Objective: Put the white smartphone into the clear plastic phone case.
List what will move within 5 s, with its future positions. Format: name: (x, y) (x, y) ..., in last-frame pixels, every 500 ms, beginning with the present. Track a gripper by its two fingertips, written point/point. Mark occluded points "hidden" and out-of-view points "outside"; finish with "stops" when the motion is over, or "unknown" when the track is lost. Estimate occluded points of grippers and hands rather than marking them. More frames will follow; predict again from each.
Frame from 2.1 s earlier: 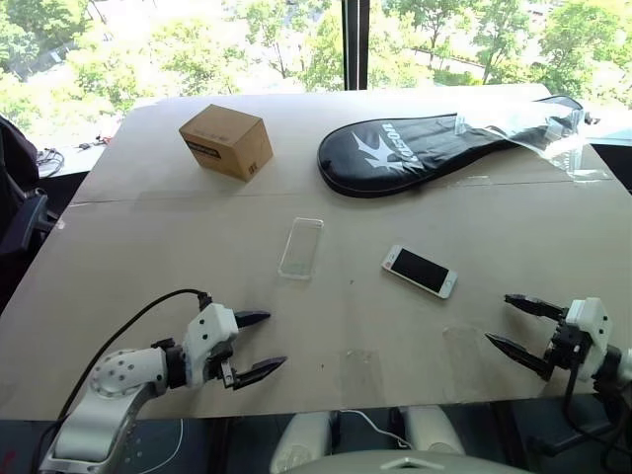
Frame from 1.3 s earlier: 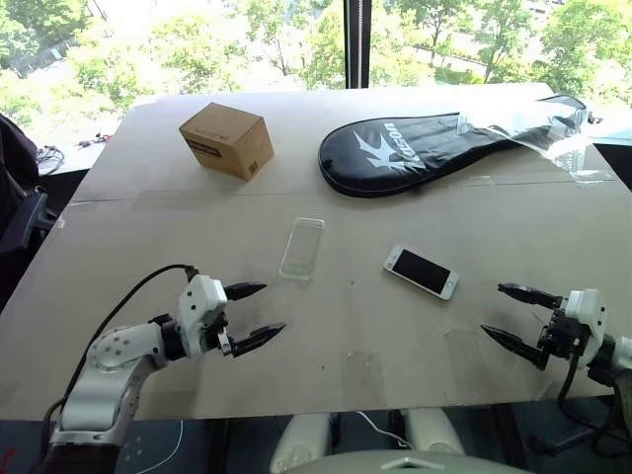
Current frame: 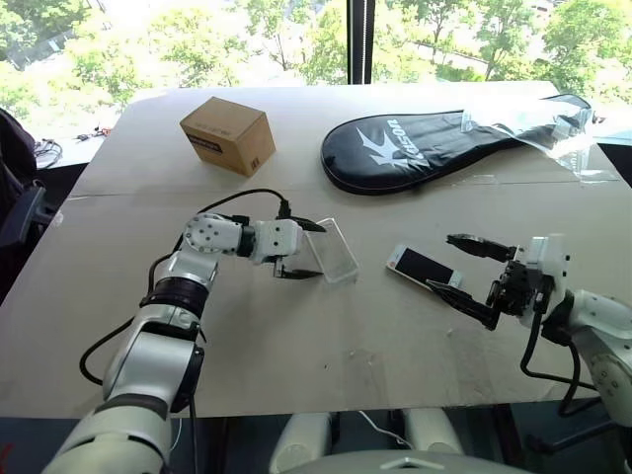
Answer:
clear plastic phone case: (331, 251) (331, 251) (322, 252) (333, 252) (357, 268) (357, 274) (354, 275) (350, 275) (348, 275) stops
white smartphone: (424, 271) (424, 271) (413, 268) (419, 271) (431, 273) (429, 271) (427, 271) (425, 271) (414, 271) (389, 269) (374, 278)
left gripper: (327, 230)/(324, 274) (342, 257)/(328, 298) (327, 250)/(316, 281) (329, 266)/(327, 272) (355, 281)/(355, 287) (367, 264)/(383, 294) (366, 254)/(383, 293) (349, 245)/(362, 288) (342, 242)/(351, 278) (341, 240)/(345, 256) (341, 244)/(341, 248)
right gripper: (446, 238)/(426, 280) (445, 242)/(424, 282) (446, 246)/(424, 285) (445, 244)/(424, 284) (448, 250)/(427, 291) (451, 255)/(427, 289) (448, 256)/(425, 288) (440, 257)/(420, 290) (425, 258)/(410, 289) (400, 256)/(387, 289) (385, 263)/(374, 297)

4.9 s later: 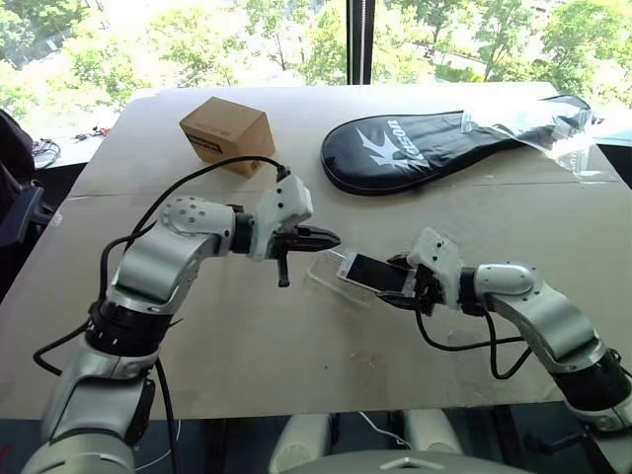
white smartphone: (376, 276) (366, 288) (362, 280) (362, 280) (362, 280) (367, 282) (363, 282) (364, 283) (366, 285) stops
left gripper: (341, 239)/(341, 243) (343, 263)/(343, 267) (342, 274)/(341, 278) (343, 276)/(342, 280) (347, 276)/(346, 280) (349, 274)/(348, 277) (344, 276)/(343, 279) (331, 265)/(330, 269) (318, 254)/(317, 258) (299, 247)/(299, 251) (315, 254)/(314, 258)
right gripper: (387, 261)/(376, 294) (377, 274)/(366, 309) (376, 270)/(362, 301) (375, 272)/(361, 301) (376, 272)/(361, 300) (382, 274)/(367, 301) (378, 274)/(363, 302) (392, 278)/(382, 298) (405, 283)/(400, 294) (416, 286)/(415, 290) (410, 296)/(409, 300)

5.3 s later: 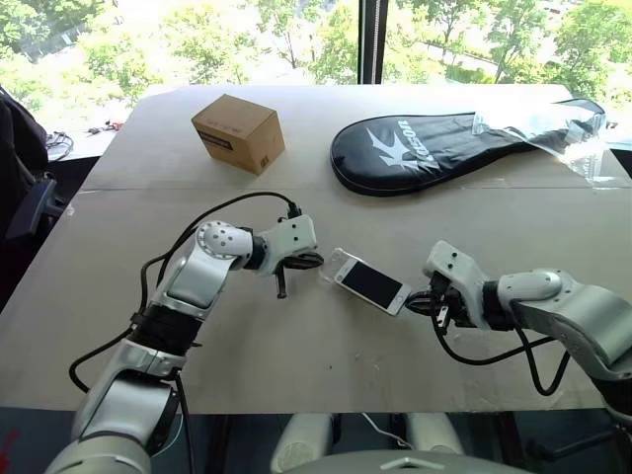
clear plastic phone case: (355, 277) (367, 287) (373, 280) (375, 275) (371, 274) (368, 274) (366, 274) (355, 275) stops
white smartphone: (372, 285) (370, 287) (373, 278) (375, 273) (371, 271) (368, 271) (367, 272) (356, 273) (350, 274) stops
left gripper: (324, 259)/(323, 263) (331, 272)/(330, 276) (335, 275)/(334, 279) (341, 270)/(340, 274) (361, 270)/(361, 274) (370, 274)/(370, 278) (367, 277)/(366, 281) (360, 277)/(359, 281) (353, 275)/(353, 280) (351, 272)/(350, 278) (349, 269)/(348, 276)
right gripper: (406, 301)/(405, 305) (405, 299)/(404, 303) (410, 283)/(410, 287) (413, 278)/(413, 282) (409, 279)/(409, 283) (403, 279)/(403, 283) (399, 279)/(399, 283) (387, 277)/(387, 281) (380, 276)/(380, 281) (380, 271)/(380, 277) (380, 266)/(379, 272)

